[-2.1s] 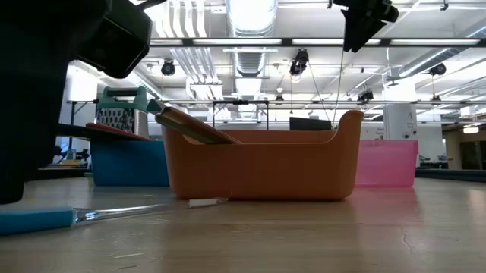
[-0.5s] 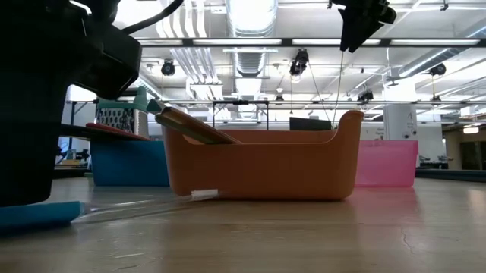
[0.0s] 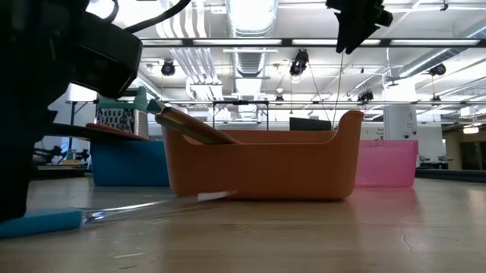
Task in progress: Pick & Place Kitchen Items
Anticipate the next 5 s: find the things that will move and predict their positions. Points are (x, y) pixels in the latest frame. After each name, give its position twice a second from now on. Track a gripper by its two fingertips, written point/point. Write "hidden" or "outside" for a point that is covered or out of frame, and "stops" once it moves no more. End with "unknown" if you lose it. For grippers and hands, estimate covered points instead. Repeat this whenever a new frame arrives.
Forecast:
blue silicone spatula with clear handle: (105, 212) (129, 195) (132, 215) (134, 227) (134, 227) (134, 227) (134, 227) (134, 227) (134, 227) (135, 226) (153, 212)
robot's left gripper: outside outside outside (15, 3)/outside (58, 69)/outside (66, 45)/outside (76, 74)/(65, 55) (47, 100)/(20, 55) outside outside (1, 266)/outside
robot's right gripper: (339, 53)/(346, 54) (334, 51)/(342, 53) (334, 51)/(342, 53) (333, 51)/(341, 53) (331, 50)/(339, 52) (331, 50)/(339, 52) (331, 50)/(339, 52) stops

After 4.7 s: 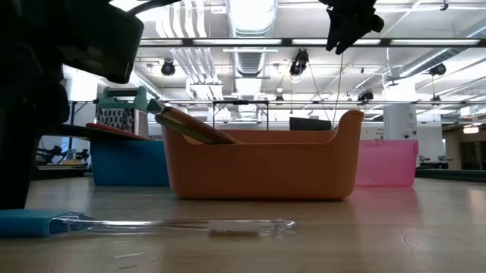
blue silicone spatula with clear handle: (135, 225) (169, 200) (168, 173) (108, 188) (134, 189) (167, 148) (177, 148) (228, 123) (279, 99) hidden hidden
robot's left gripper: (13, 236)/outside outside (2, 219)/(2, 219) (10, 170)/(10, 170) (36, 93)/(36, 93) (73, 61)/(73, 61) (77, 53)/(77, 53) outside (229, 63)/(229, 63) (266, 107)/(266, 107) (268, 142)/(268, 142)
robot's right gripper: (328, 51)/(336, 55) (328, 51)/(336, 55) (327, 51)/(335, 54) (327, 51)/(334, 54) (326, 50)/(334, 54) (327, 51)/(335, 55) (327, 51)/(334, 55) (333, 53)/(339, 57) (348, 57)/(354, 58) (358, 50)/(366, 51) (360, 51)/(368, 52)

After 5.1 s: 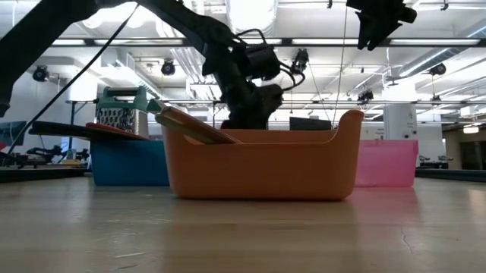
robot's left gripper: (266, 146)/(266, 146) (271, 144)/(275, 140) (265, 68)/(272, 58) outside outside (133, 8)/(132, 1) (141, 4)/outside (147, 12)/(149, 5) (147, 13)/(149, 7) stops
robot's right gripper: (359, 51)/(368, 52) (359, 51)/(368, 52) (364, 52)/(372, 52) (367, 19)/(373, 28) (395, 18)/(413, 28) outside/(374, 13) outside outside outside outside outside

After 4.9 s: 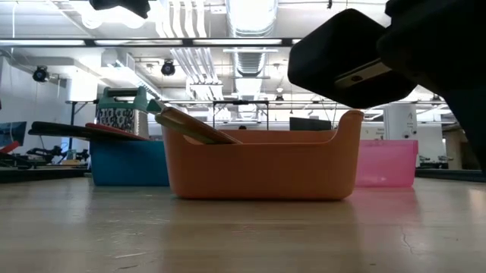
brown utensil with cream handle: hidden (475, 226) (450, 9) (305, 2) (245, 5) (233, 65) (229, 110) (236, 133) (241, 139) (246, 140) (246, 140)
robot's left gripper: (146, 15)/(149, 9) (146, 15)/(149, 9) (146, 15)/(149, 9) (146, 15)/(148, 8) (144, 10)/(145, 3) (140, 4)/outside (136, 3)/outside outside outside (138, 1)/outside (146, 5)/outside
robot's right gripper: outside outside outside/(402, 4) outside outside (200, 41)/(198, 44) (204, 92)/(202, 94) (217, 125)/(215, 126) (233, 43)/(225, 63) outside outside

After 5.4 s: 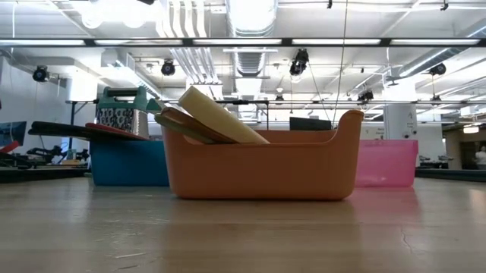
robot's left gripper: (151, 1)/outside (152, 1)/outside (152, 1)/outside (153, 6)/outside outside outside outside outside (182, 5)/outside (185, 5)/outside outside

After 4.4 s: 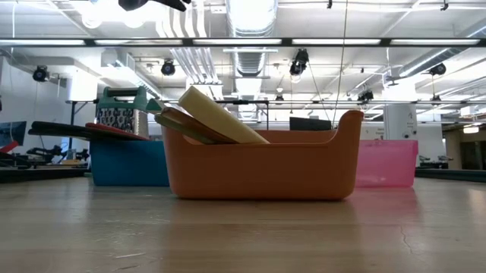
dark gray serving spoon: hidden hidden (433, 0) (430, 0) (427, 0) (409, 3) (388, 9) (377, 13) (371, 12) (369, 10) (336, 14)
robot's left gripper: (183, 7)/(187, 0) outside outside outside outside outside outside outside (288, 8)/outside (289, 13)/(297, 2) (292, 7)/outside
robot's right gripper: outside outside outside outside outside (402, 6)/(400, 8) (390, 19)/(388, 21) (383, 21)/(382, 22) (380, 20)/(378, 22) stops

